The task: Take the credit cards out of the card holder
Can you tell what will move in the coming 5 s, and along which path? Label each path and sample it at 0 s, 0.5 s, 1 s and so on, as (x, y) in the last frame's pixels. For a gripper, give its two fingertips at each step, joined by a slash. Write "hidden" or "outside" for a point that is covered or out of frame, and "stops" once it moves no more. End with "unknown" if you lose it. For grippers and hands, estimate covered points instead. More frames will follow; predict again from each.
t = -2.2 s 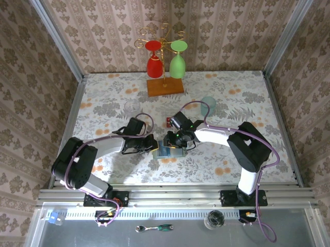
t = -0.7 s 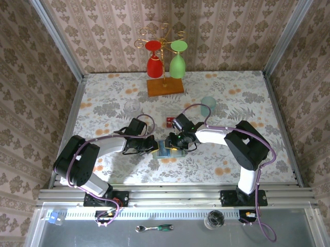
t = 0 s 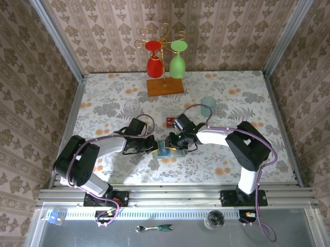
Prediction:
blue credit card: (164, 148) (164, 148) (164, 148) (166, 148) (169, 147) (172, 147) (172, 147) (171, 147) (171, 147) (173, 141) (176, 131)
robot's left gripper: (158, 149)/(158, 149) (158, 149)/(158, 149) (157, 149)/(158, 149) (156, 149)/(156, 149) (156, 149)/(156, 148) (156, 149)/(156, 149) (157, 148)/(157, 148) (157, 148)/(157, 148) (157, 147)/(158, 147) (158, 147)/(158, 147) (158, 142)/(159, 142)
robot's right gripper: (166, 146)/(169, 147) (166, 146)/(168, 147) (167, 146)/(168, 147) (169, 146)/(170, 146) (173, 145)/(173, 145) (176, 145)/(176, 145) (174, 143)/(174, 143) (172, 143)/(174, 143) (173, 145)/(173, 145) (173, 143)/(173, 143) (178, 130)/(178, 130)

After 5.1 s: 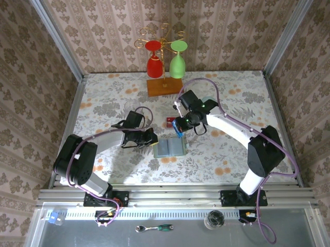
blue credit card: (177, 129) (177, 120) (177, 112) (176, 111) (175, 113) stops
robot's right gripper: (179, 127)/(179, 127) (180, 116)/(180, 116) (178, 109)/(178, 109) (177, 108)/(177, 108) (177, 112)/(177, 111) (177, 107)/(178, 103) (173, 106)/(175, 99) (173, 108)/(175, 101) (173, 110)/(175, 103) (172, 107)/(174, 100) (171, 107)/(173, 100)

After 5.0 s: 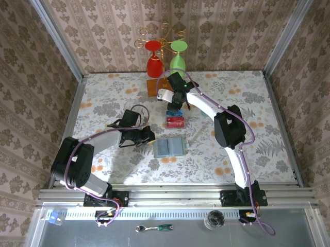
robot's left gripper: (155, 139)/(155, 139) (155, 139)/(155, 138) (156, 137)/(156, 137) (154, 139)/(155, 139) (153, 145)/(154, 145) (154, 148)/(154, 148) stops
robot's right gripper: (171, 107)/(173, 100) (172, 108)/(174, 101) (168, 116)/(172, 110) (166, 126)/(173, 124) (165, 141)/(171, 141) (164, 142)/(169, 142) (163, 144)/(168, 145) (161, 144)/(166, 145) (159, 145)/(164, 146) (161, 146)/(165, 147) (163, 146)/(168, 147)

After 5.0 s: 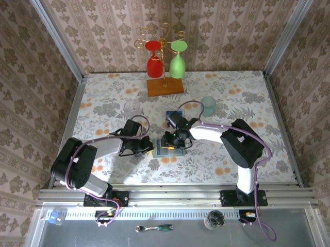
robot's left gripper: (153, 149)/(153, 149) (153, 149)/(153, 149) (155, 144)/(156, 143) (160, 146)/(163, 144) (162, 146)/(164, 145) stops
robot's right gripper: (163, 146)/(168, 147) (165, 146)/(170, 147) (166, 146)/(170, 147) (167, 145)/(170, 147) (167, 145)/(170, 147) (167, 145)/(171, 147) (169, 146)/(171, 147) stops

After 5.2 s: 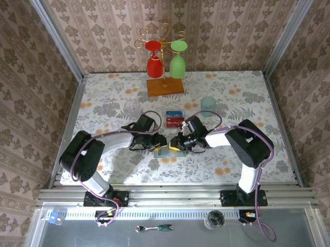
robot's left gripper: (161, 147)/(166, 145) (160, 145)/(165, 143) (161, 146)/(166, 144) (163, 145)/(166, 143) (168, 141)/(171, 139) (174, 141)/(177, 140) (178, 144)/(180, 144) (180, 141)/(184, 139) (167, 137)/(170, 135) (158, 145)/(160, 144) (158, 147)/(158, 147)
robot's right gripper: (170, 146)/(171, 146) (170, 146)/(171, 147) (170, 146)/(171, 146) (171, 145)/(172, 145) (177, 140)/(179, 141) (182, 139)/(183, 140) (185, 140)/(187, 141) (185, 141)/(187, 142) (180, 142)/(182, 142) (171, 143)/(173, 144) (168, 145)/(171, 146)

